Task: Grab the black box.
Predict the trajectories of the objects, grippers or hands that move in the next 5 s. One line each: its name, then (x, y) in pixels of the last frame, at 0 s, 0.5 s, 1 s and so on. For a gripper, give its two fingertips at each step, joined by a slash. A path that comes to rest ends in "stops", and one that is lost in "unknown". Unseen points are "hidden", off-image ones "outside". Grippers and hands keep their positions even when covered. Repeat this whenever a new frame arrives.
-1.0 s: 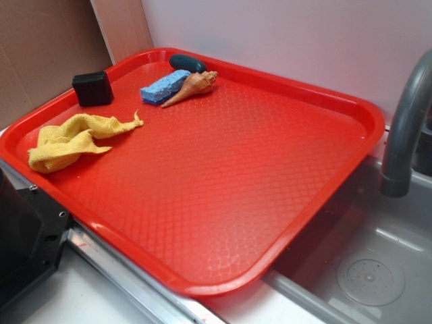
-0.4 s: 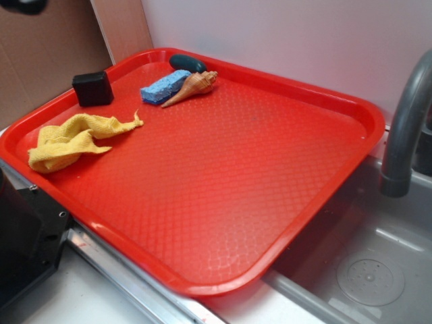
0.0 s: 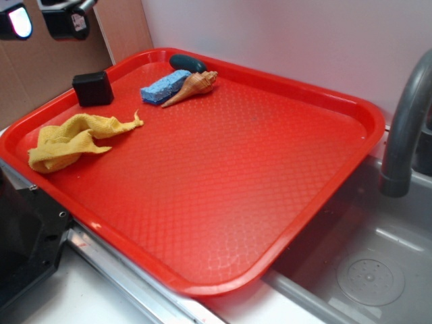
black box: (93, 89) (93, 89) (93, 89) (93, 89) (93, 89) (93, 89) (89, 87) (87, 87) (89, 88) (89, 84) (87, 60)
robot's right gripper: (32, 40)/(79, 41) (44, 49)/(95, 47) (55, 51)/(104, 48) (71, 58)/(105, 60) (90, 65)/(101, 82) (120, 66)/(105, 95) (115, 79)/(95, 109) (108, 65)/(91, 97) (88, 26)/(75, 62) (78, 73)/(66, 102) (98, 86)/(91, 111)

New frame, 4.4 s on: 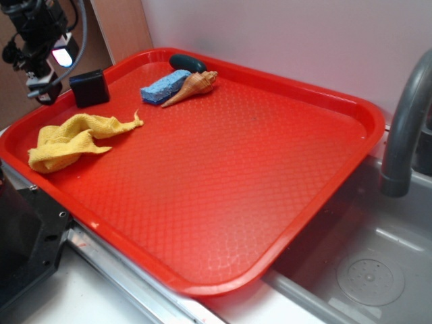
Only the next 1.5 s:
black box: (89, 88) (87, 65) (86, 41) (84, 17)
robot's right gripper: (77, 65)/(65, 95) (100, 83)/(92, 111) (86, 72)/(83, 93) (82, 19)/(83, 41)

